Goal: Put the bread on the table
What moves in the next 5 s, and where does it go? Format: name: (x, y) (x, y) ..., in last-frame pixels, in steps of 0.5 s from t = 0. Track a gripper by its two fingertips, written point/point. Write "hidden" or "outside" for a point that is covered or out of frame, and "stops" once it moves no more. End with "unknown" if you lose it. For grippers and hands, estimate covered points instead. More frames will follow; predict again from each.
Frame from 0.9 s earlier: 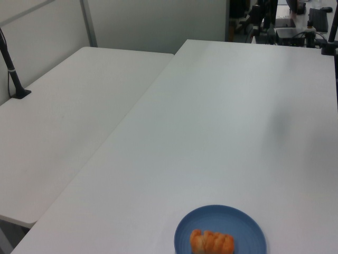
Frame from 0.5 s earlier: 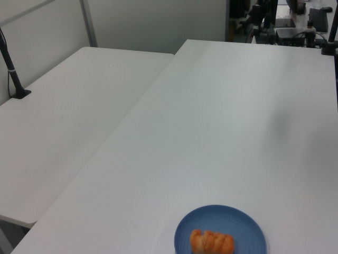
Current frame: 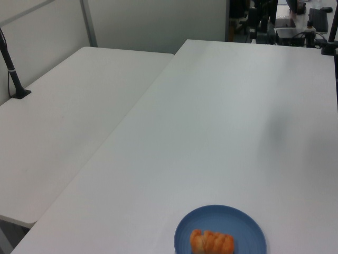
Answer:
golden bread roll: (212, 244) (212, 244) (212, 244) (212, 244) (212, 244) (211, 245) (203, 230) (205, 115) (231, 49) (258, 55) (277, 65)
gripper: (263, 32)/(253, 39) (250, 53)/(239, 62) (240, 101)/(229, 113) (231, 163)/(224, 185) (222, 215)/(215, 242) (212, 235)/outside (203, 230)/(201, 236) (203, 121)/(202, 123) (232, 48)/(231, 49) (265, 43)/(265, 44) (279, 69)/(278, 71)

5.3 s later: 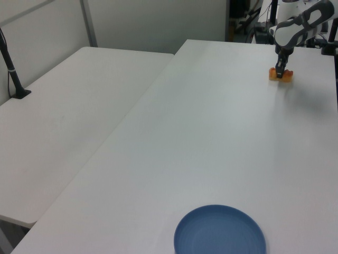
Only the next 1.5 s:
gripper: (281, 74)/(280, 77) (285, 67)/(279, 78) (278, 57)/(269, 68) (257, 40)/(246, 47)

